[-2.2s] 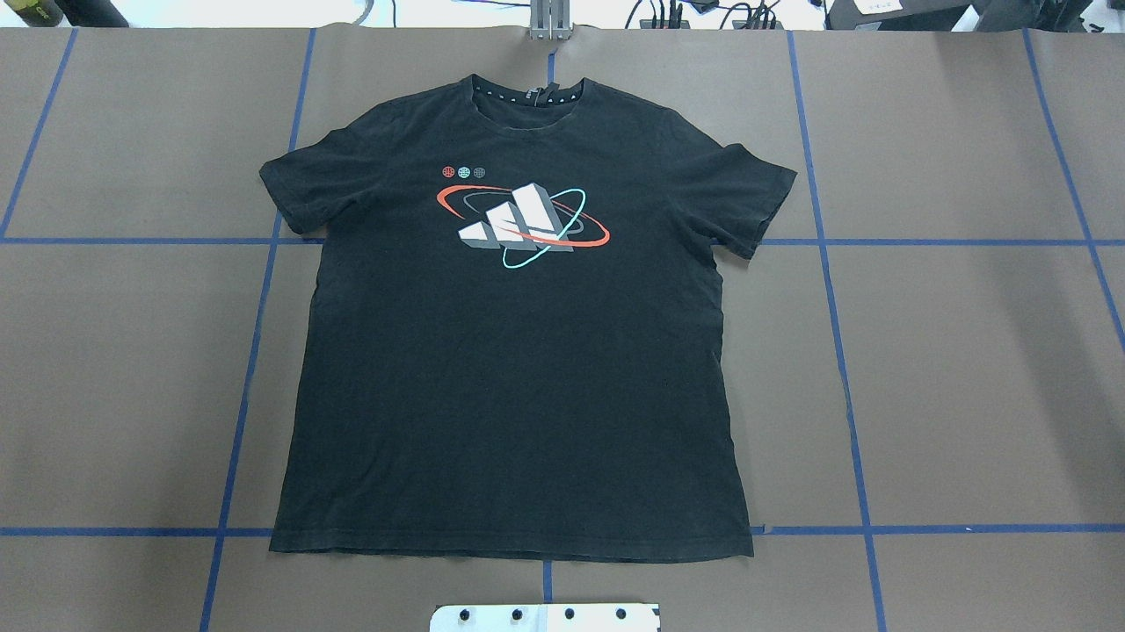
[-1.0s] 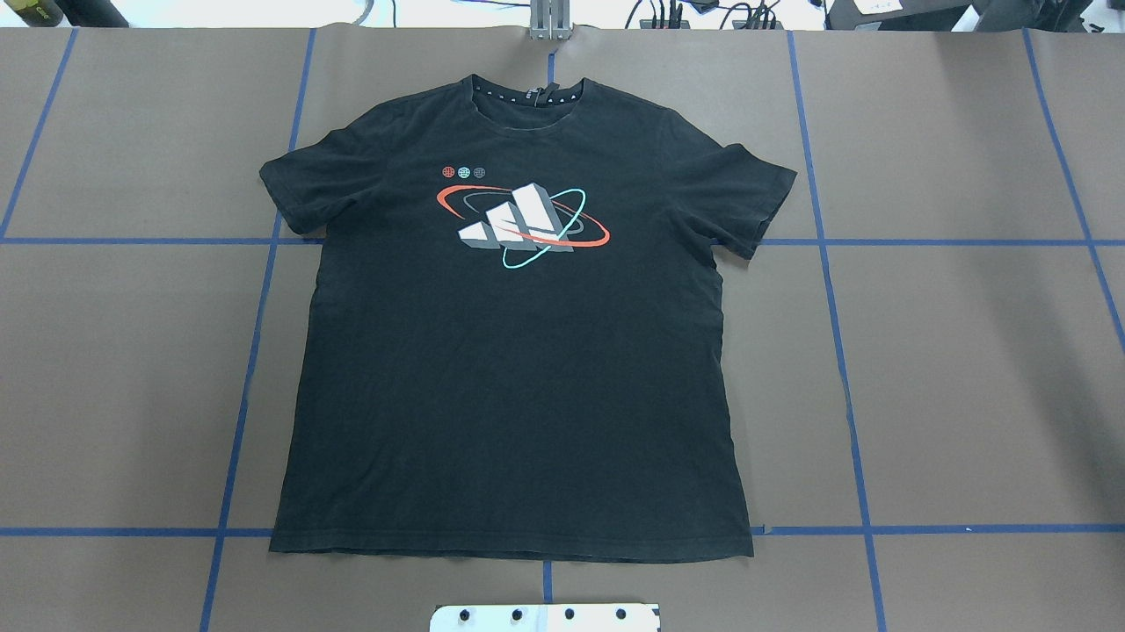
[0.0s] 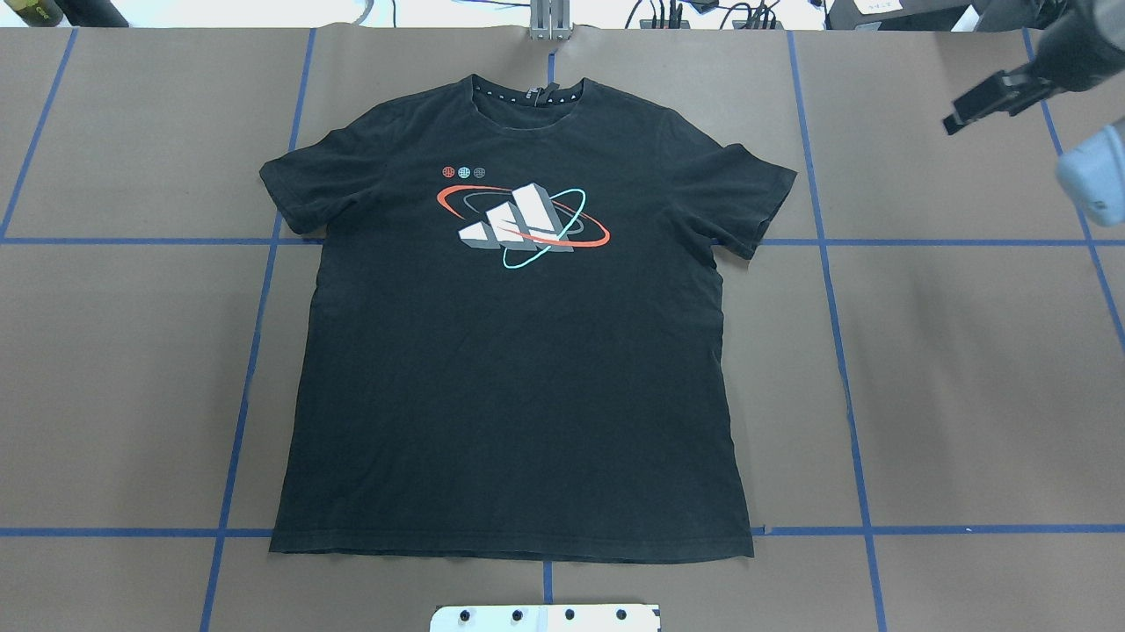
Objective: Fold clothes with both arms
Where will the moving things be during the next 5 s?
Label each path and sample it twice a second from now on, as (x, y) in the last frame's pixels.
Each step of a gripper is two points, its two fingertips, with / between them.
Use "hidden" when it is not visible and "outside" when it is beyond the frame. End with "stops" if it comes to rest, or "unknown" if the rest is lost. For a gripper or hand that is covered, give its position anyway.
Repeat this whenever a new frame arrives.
robot's left gripper: outside outside/(32, 95) (14, 80)/(63, 104) stops
robot's right gripper: (944, 126)/(1002, 109) (813, 103)/(869, 96) (773, 139)/(827, 135) (771, 177)/(823, 171) (769, 178)/(813, 172) (777, 180)/(809, 175) (780, 177)/(799, 174) (783, 176)/(796, 174) (790, 174)/(790, 174) (777, 155)/(778, 155) (725, 146)/(725, 146)

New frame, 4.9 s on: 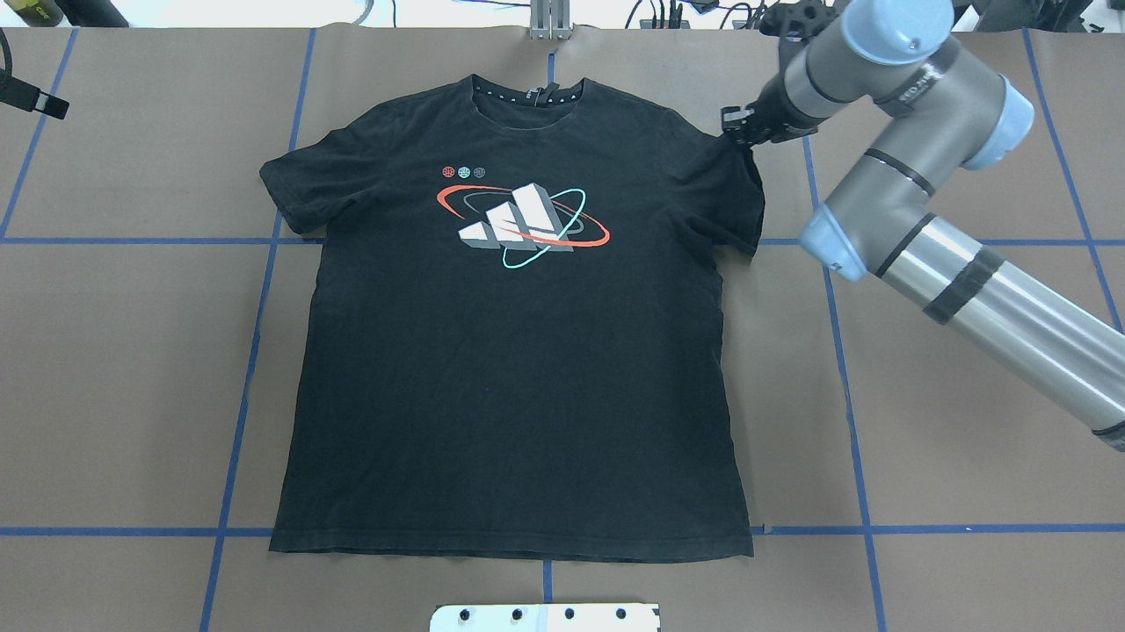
robot's left gripper: (17, 88)/(66, 111) (17, 88)/(65, 111) (17, 89)/(65, 112) (17, 88)/(65, 111) (19, 89)/(69, 109) (66, 110)/(123, 115) (143, 147)/(201, 141) (215, 169)/(270, 161) (224, 169)/(279, 177) (235, 168)/(284, 173) (257, 168)/(277, 169)
robot's right gripper: (735, 146)/(735, 146) (649, 165)/(650, 165) (608, 174)/(608, 174) (598, 170)/(598, 170) (581, 172)/(585, 173) (575, 163)/(623, 165) (663, 143)/(728, 136) (714, 140)/(780, 132) stops

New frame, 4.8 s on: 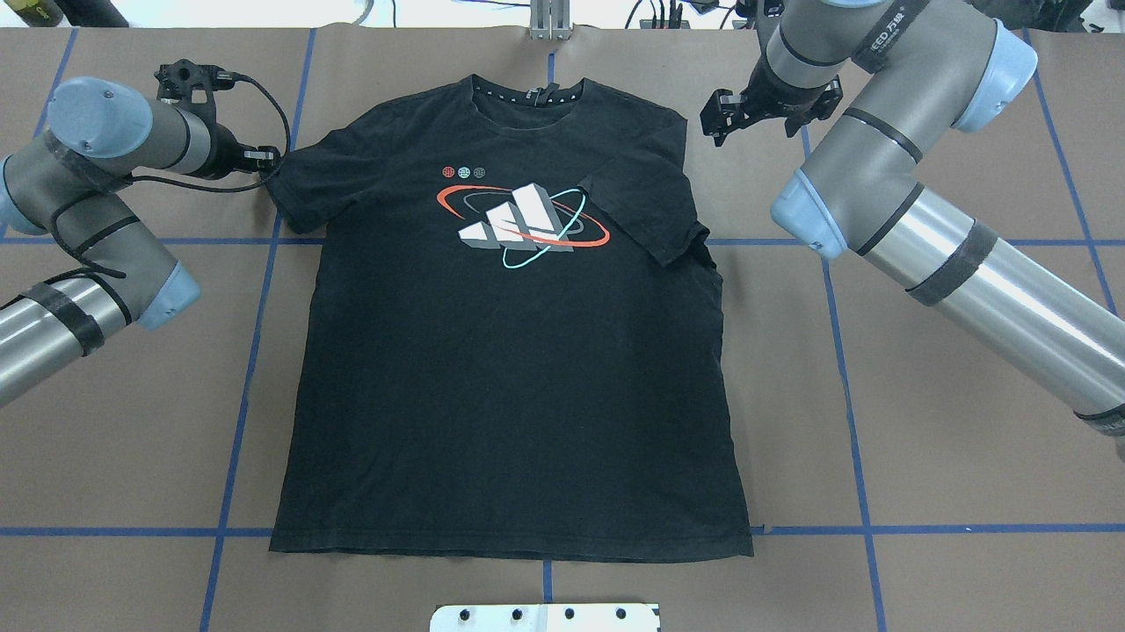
robot's left gripper: (250, 168)/(282, 169) (258, 168)/(276, 168) (259, 168)/(276, 169) (264, 170)/(272, 170) (268, 167)/(269, 167) (289, 150)/(289, 150) (357, 145)/(357, 145) (425, 149)/(425, 149) (449, 152)/(450, 151) (440, 158)/(460, 148) (355, 196)/(415, 180)
robot's right gripper: (719, 140)/(784, 131) (719, 140)/(784, 131) (719, 141)/(785, 132) (719, 141)/(784, 133) (719, 141)/(784, 132) (714, 142)/(780, 133) (711, 140)/(776, 132) (710, 139)/(775, 130) (710, 139)/(776, 131) (710, 139)/(776, 131) (701, 167)/(767, 160)

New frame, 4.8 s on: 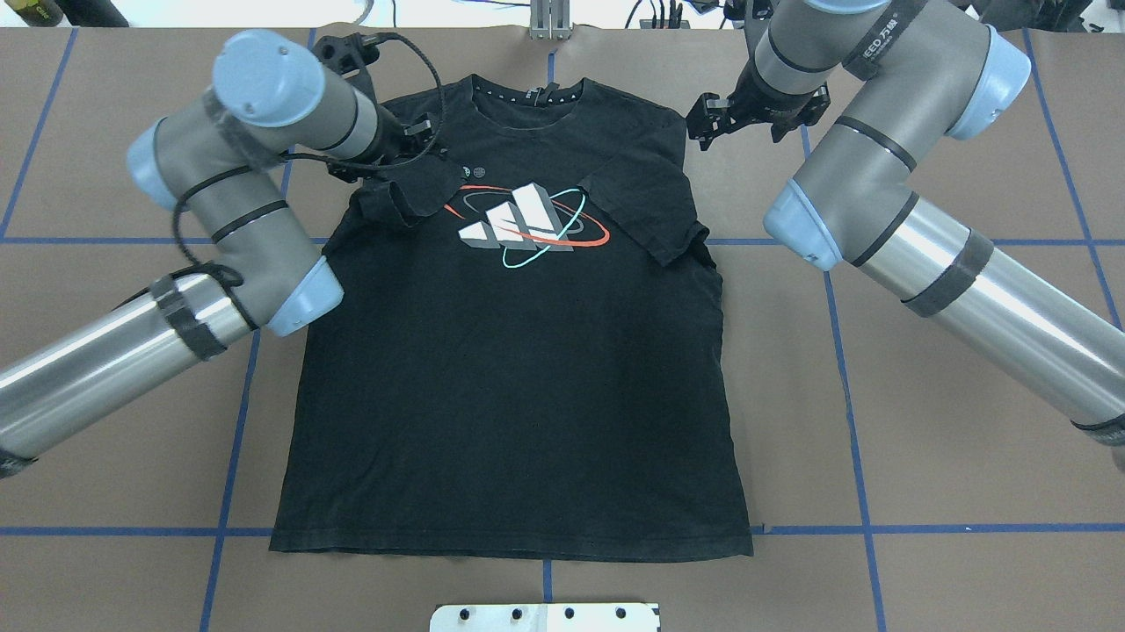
robot's left gripper: (392, 175)/(442, 159) (327, 230)/(391, 217) (328, 336)/(393, 328) (300, 472)/(367, 469) (275, 534)/(343, 534) (260, 542)/(321, 543) (267, 545)/(312, 545) (291, 544)/(294, 544) (295, 542)/(297, 542) stops
robot's right gripper: (705, 146)/(771, 139) (703, 224)/(771, 220) (710, 370)/(785, 367) (720, 485)/(798, 481) (721, 512)/(798, 506) (720, 512)/(797, 506) (720, 512)/(797, 506) (721, 512)/(798, 505) (720, 531)/(796, 527) (721, 539)/(791, 535) (726, 538)/(774, 535)

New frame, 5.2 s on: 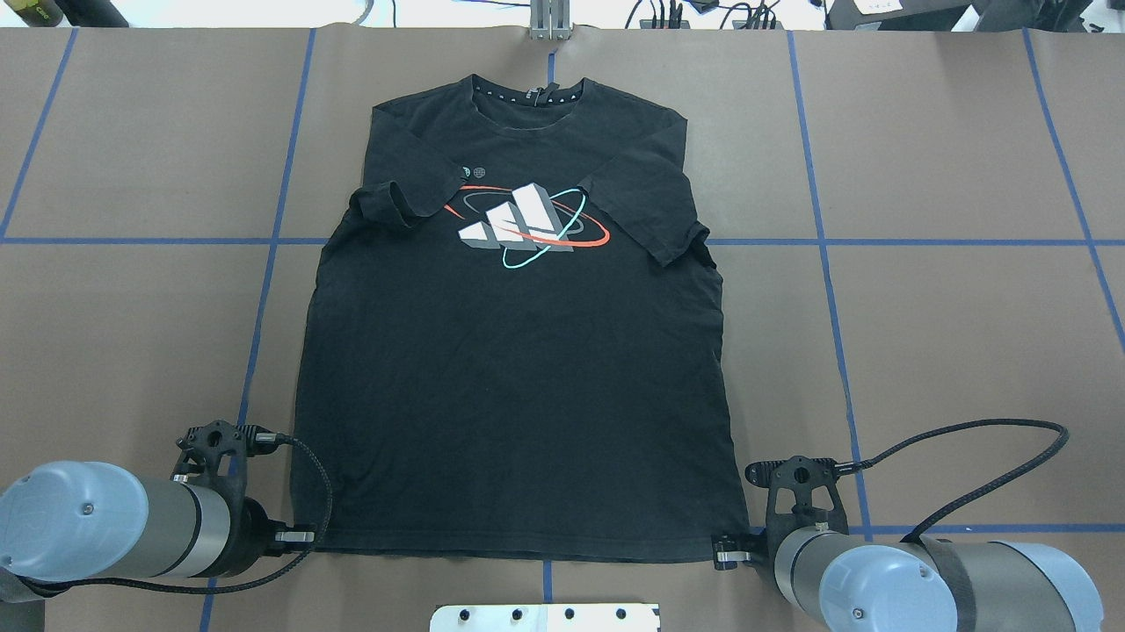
black printed T-shirt: (517, 328) (517, 328) (517, 328) (517, 328) (517, 328) (517, 328) (516, 353) (519, 410) (523, 437) (524, 399) (520, 364)
robot's left gripper: (302, 543)/(304, 543) (302, 543)/(305, 543) (303, 544)/(305, 543) (305, 544)/(307, 544) (305, 544)/(307, 544) (306, 544)/(308, 544) (291, 576)/(293, 576) (253, 630)/(256, 630) outside (274, 503)/(277, 503) (256, 377)/(259, 377)
robot's right gripper: (727, 538)/(772, 535) (728, 539)/(773, 536) (735, 539)/(765, 538) (737, 538)/(759, 537) (737, 542)/(754, 541) (744, 540)/(745, 540) (750, 528)/(750, 528) (794, 620)/(795, 620) outside (778, 506)/(779, 507) (781, 404)/(782, 404)

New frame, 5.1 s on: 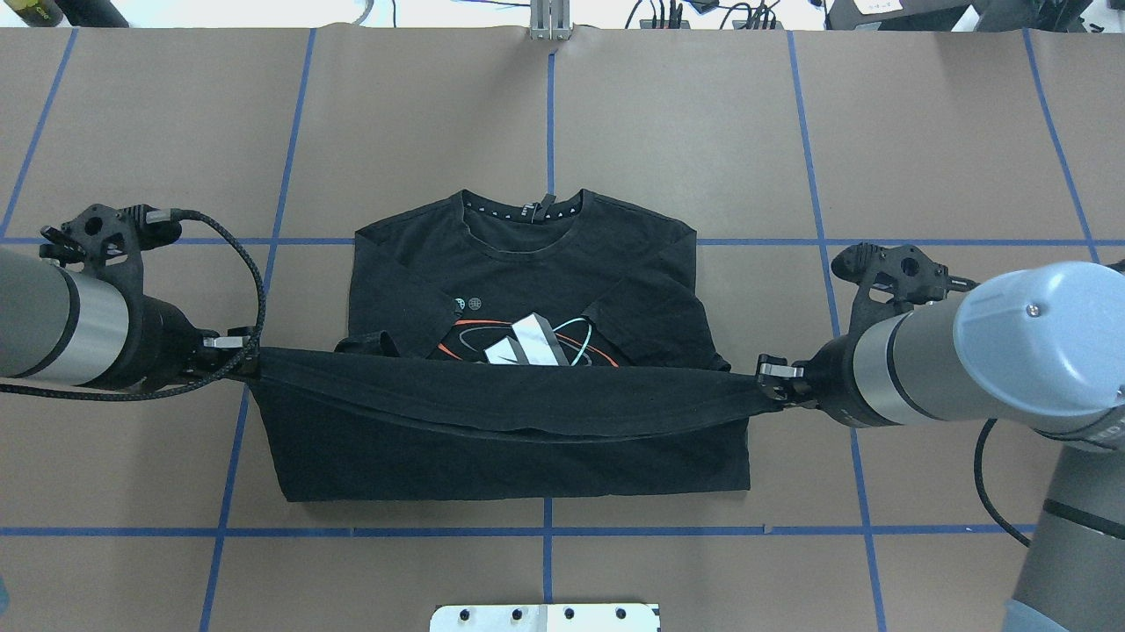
black printed T-shirt: (519, 360) (517, 347) (515, 333) (515, 327) stops
robot's left gripper: (254, 367)/(256, 366) (280, 306)/(282, 305) (279, 247)/(282, 247) (292, 222)/(294, 222) (304, 223)/(306, 223) (321, 233)/(323, 233) (319, 230)/(321, 230) (307, 222)/(333, 223) (280, 238)/(348, 244) (257, 292)/(323, 301) (258, 352)/(318, 365)
robot's right gripper: (777, 392)/(778, 393) (753, 332)/(754, 332) (756, 284)/(757, 284) (751, 269)/(752, 269) (741, 266)/(742, 266) (731, 261)/(732, 261) (732, 253)/(732, 253) (732, 245)/(734, 246) (697, 239)/(749, 247) (697, 252)/(766, 259) (697, 253)/(766, 260)

